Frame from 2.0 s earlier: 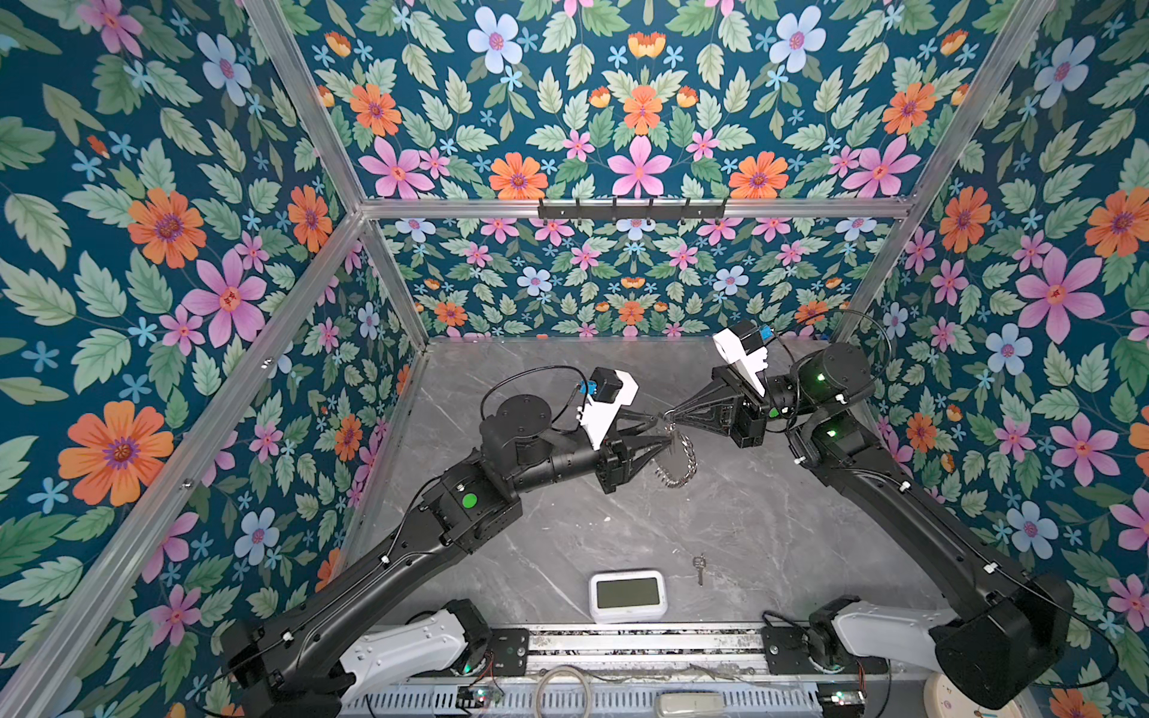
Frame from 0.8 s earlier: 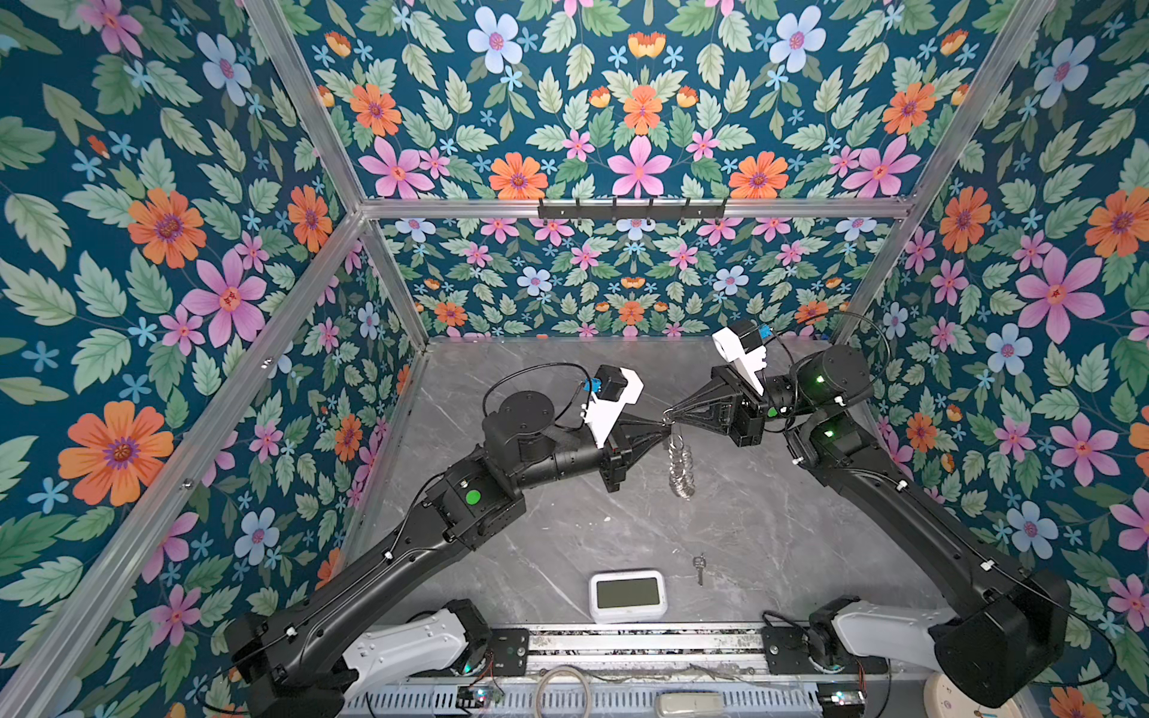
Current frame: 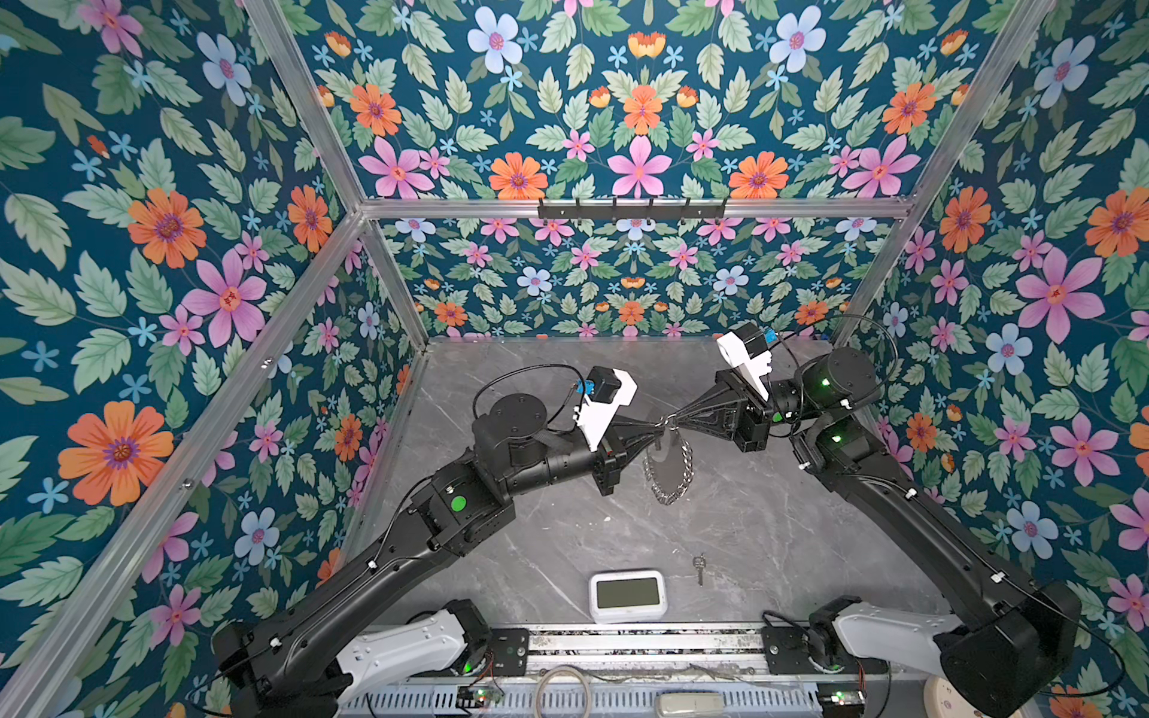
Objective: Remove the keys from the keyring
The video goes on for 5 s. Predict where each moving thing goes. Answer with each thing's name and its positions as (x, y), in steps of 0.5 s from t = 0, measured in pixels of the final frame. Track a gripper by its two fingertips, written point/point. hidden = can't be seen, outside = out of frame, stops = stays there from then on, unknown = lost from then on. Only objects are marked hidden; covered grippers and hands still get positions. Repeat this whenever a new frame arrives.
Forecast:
robot's right gripper: (677, 418)/(676, 417) (680, 421)/(680, 420) (671, 427)/(671, 426) (668, 425)/(668, 425) (666, 421)/(666, 421) (661, 417)/(661, 416) (661, 413)/(661, 412) (662, 409)/(662, 409) (662, 405)/(662, 405) (664, 401)/(664, 401) (672, 393)/(672, 392)

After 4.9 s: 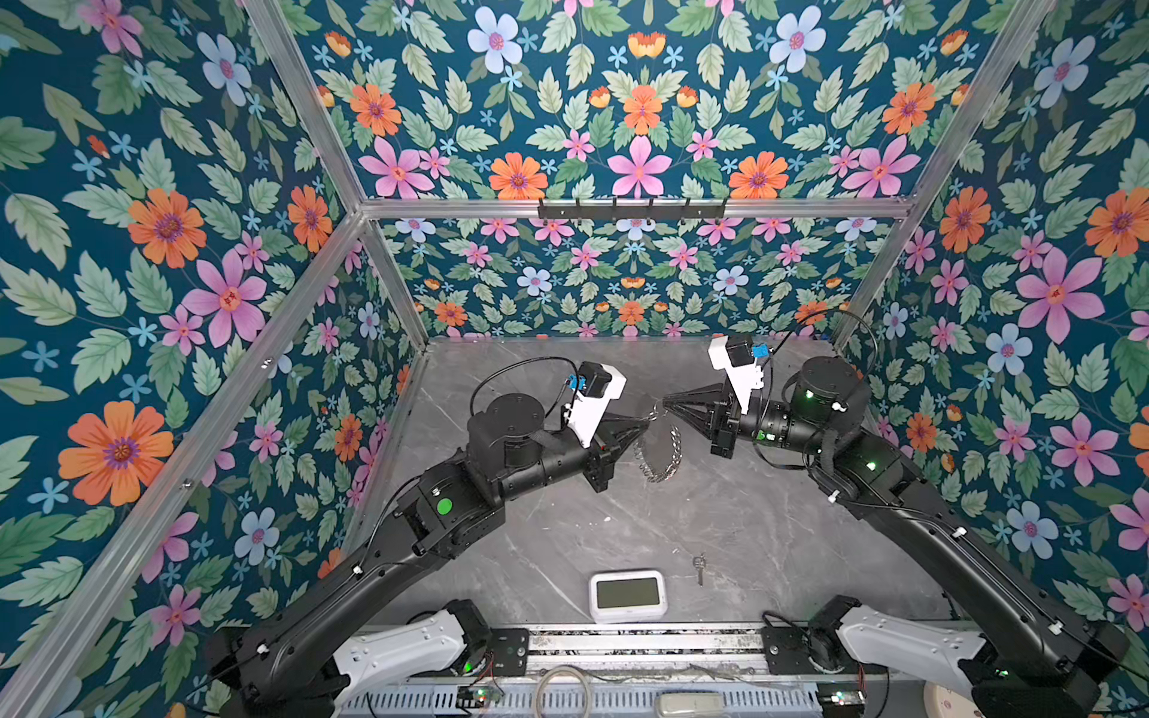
large metal keyring with small rings: (659, 449) (658, 476) (659, 474) (661, 499) (671, 496) (679, 494) (672, 493) (668, 481) (667, 470) (668, 461) (669, 461)
robot's left gripper: (649, 427)/(649, 427) (658, 442)/(658, 442) (667, 449)/(667, 449) (673, 464)/(673, 464) (679, 464)/(679, 464) (679, 463)/(679, 463) (676, 459)/(676, 459) (673, 455)/(673, 455) (659, 443)/(659, 443) stops
robot's right gripper: (668, 398)/(668, 398) (678, 373)/(679, 373) (679, 402)/(685, 387) (689, 447)/(681, 426) (684, 460)/(675, 437) (680, 461)/(674, 445) (674, 455)/(674, 454) (676, 452)/(676, 452) (677, 431)/(677, 431) (681, 421)/(681, 421) (683, 418)/(683, 418)

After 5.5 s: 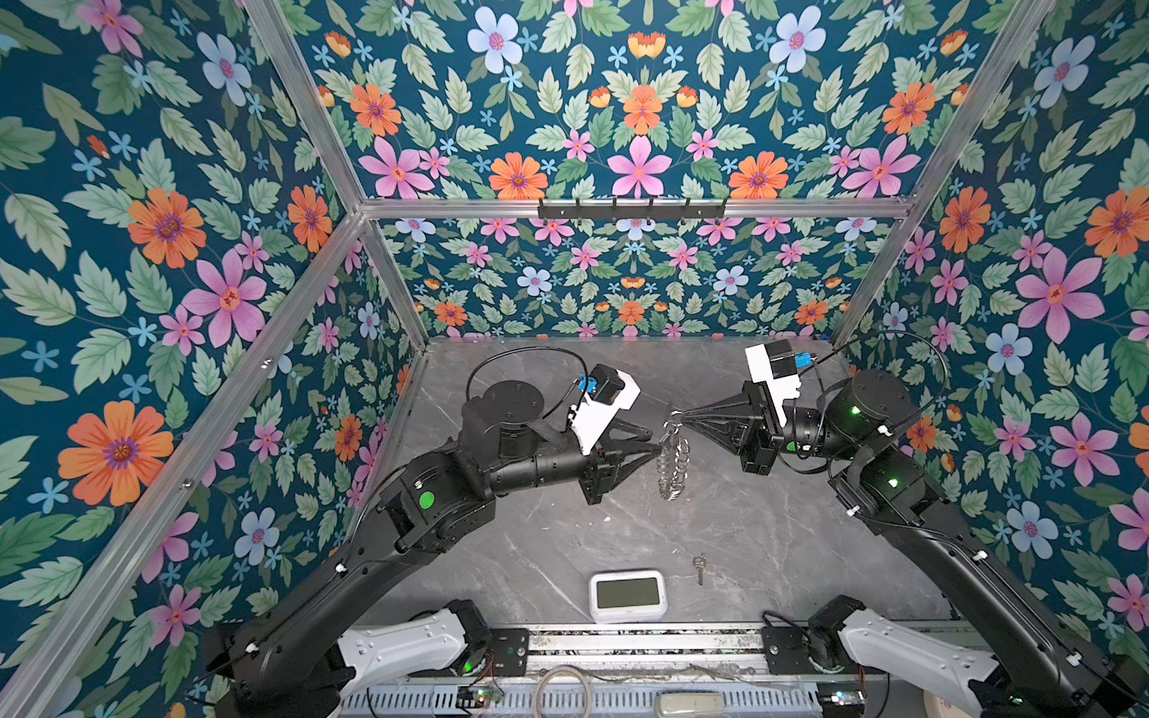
robot's left gripper: (654, 437)/(662, 450) (659, 418)/(670, 438) (675, 437)/(676, 439) (678, 441)/(678, 441) (677, 441)/(677, 442) (658, 435)/(669, 456) (671, 441)/(672, 442) (684, 445)/(684, 445) (655, 440)/(666, 460) (660, 420)/(668, 437) (674, 429)/(677, 436)

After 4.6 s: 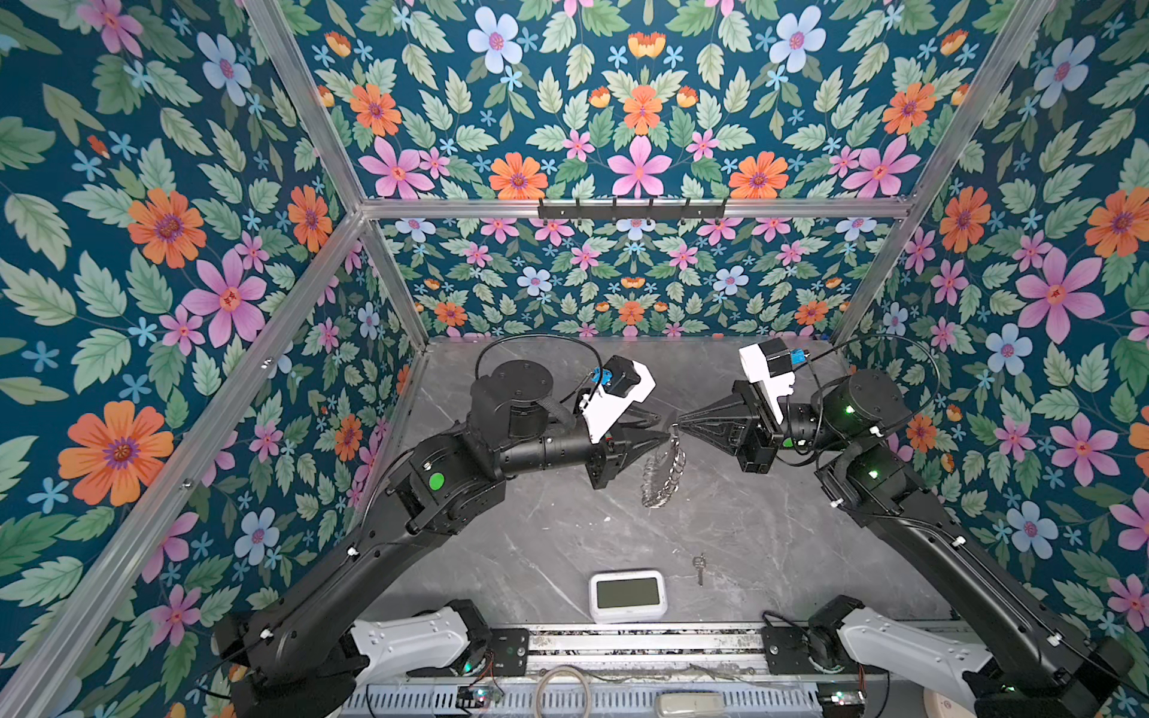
robot's left gripper: (662, 421)/(670, 436) (676, 432)/(678, 436) (677, 433)/(677, 433) (674, 432)/(674, 432) (674, 446)/(674, 446) (676, 447)/(676, 447) (672, 447)/(674, 449) (674, 438)/(674, 438) (677, 436)/(678, 436) (680, 432)/(680, 432) (675, 443)/(675, 443)

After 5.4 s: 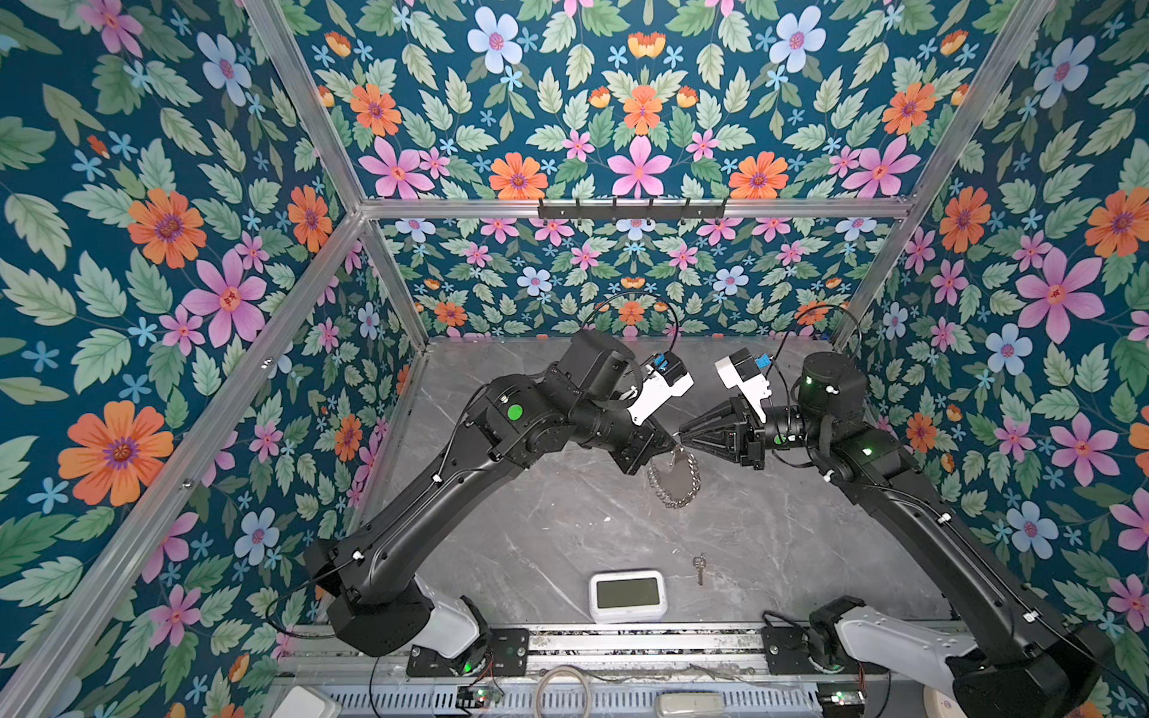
large metal keyring with small rings: (673, 476) (671, 477) (673, 465) (674, 453) (679, 442) (689, 434) (693, 439) (679, 485) stops
robot's left gripper: (675, 447)/(675, 447) (672, 448)/(672, 448) (661, 437)/(669, 446) (656, 424)/(667, 437) (678, 429)/(678, 429) (691, 431)/(691, 431) (694, 435)/(694, 435) (689, 439)/(689, 439) (690, 456)/(690, 456) stops
robot's right gripper: (682, 438)/(681, 431) (673, 437)/(673, 436) (677, 416)/(677, 415) (682, 404)/(682, 404) (683, 403)/(683, 403) (682, 400)/(681, 400) (683, 395)/(683, 395) (693, 399)/(693, 397) (702, 428)/(706, 415) (708, 432)/(713, 421) (707, 458)/(711, 441)

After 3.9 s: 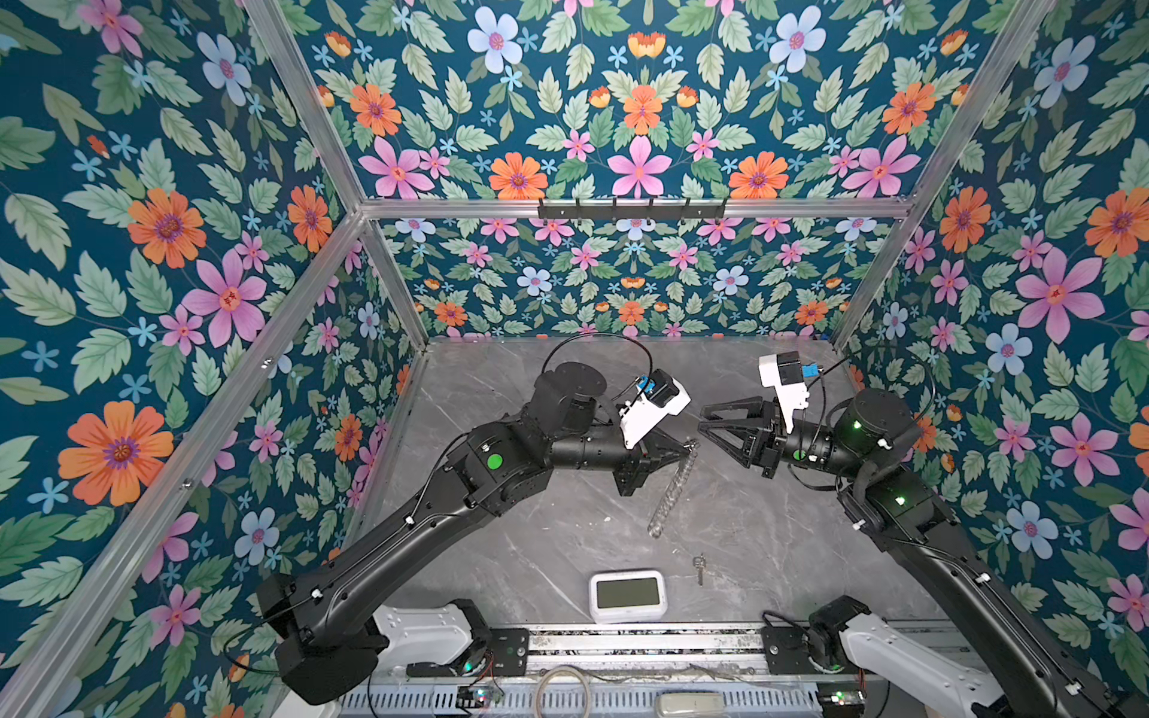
large metal keyring with small rings: (675, 488) (679, 489) (682, 489) (686, 490) (691, 496) (688, 499) (686, 504) (687, 515) (686, 520) (680, 515) (695, 528)
robot's left gripper: (690, 454)/(690, 454) (694, 458)/(694, 458) (694, 451)/(694, 451) (697, 452)/(697, 452) (698, 454)/(698, 454) (696, 463)/(696, 463) (696, 470)/(696, 470) (698, 480)/(698, 480) stops
robot's right gripper: (700, 424)/(703, 411) (706, 429)/(712, 418) (709, 452)/(713, 437) (702, 465)/(706, 445) (700, 471)/(704, 449) (703, 477)/(706, 450) (703, 476)/(707, 449) (708, 479)/(711, 450) (700, 497)/(696, 465) (701, 494)/(698, 477) (698, 493)/(697, 488)

